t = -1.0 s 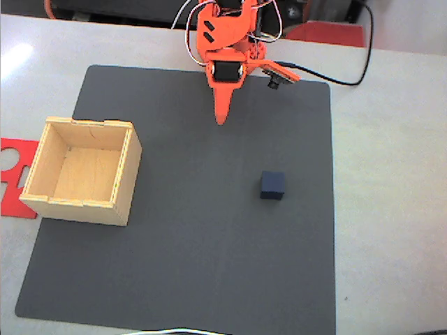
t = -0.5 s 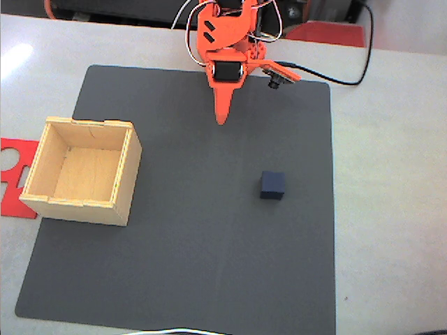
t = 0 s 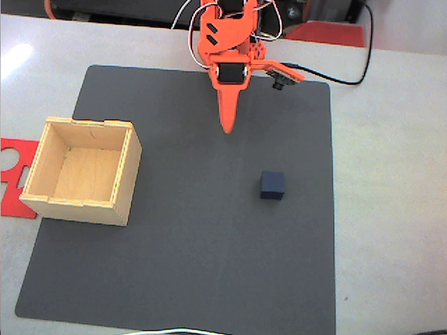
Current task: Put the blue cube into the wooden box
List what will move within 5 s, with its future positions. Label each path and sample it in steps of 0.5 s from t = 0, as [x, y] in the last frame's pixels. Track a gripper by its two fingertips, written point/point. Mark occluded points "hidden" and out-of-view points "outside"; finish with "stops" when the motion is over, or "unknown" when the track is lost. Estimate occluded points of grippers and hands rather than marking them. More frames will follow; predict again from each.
blue cube: [272, 185] [272, 185] [272, 185] [272, 185] [272, 185] [272, 185] [272, 185] [272, 185] [272, 185] [273, 184] [245, 184]
gripper: [225, 129]/[226, 132] [241, 149]/[242, 154] [249, 159]/[243, 174] [252, 171]/[247, 196] [270, 168]/[270, 196] [264, 169]/[263, 199] [221, 174]/[219, 182] [235, 181]/[232, 198] [255, 177]/[253, 209] [270, 173]/[273, 206] [275, 174]/[276, 187]

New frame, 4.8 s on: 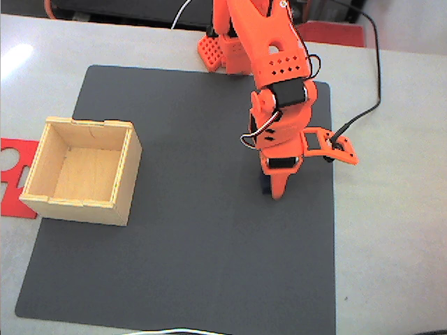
blue cube: [273, 181] [203, 187] [134, 180] [79, 160] [75, 161] [83, 167] [80, 183] [78, 190] stops
gripper: [274, 174]/[277, 197] [250, 186]/[250, 200] [123, 183]/[114, 194] [80, 160]/[67, 169] [82, 162]/[70, 171] [89, 166]/[76, 177] [82, 165]/[73, 172] [88, 106]/[88, 106] [187, 27]/[187, 27] [215, 96]/[215, 96] [226, 122]/[226, 122]

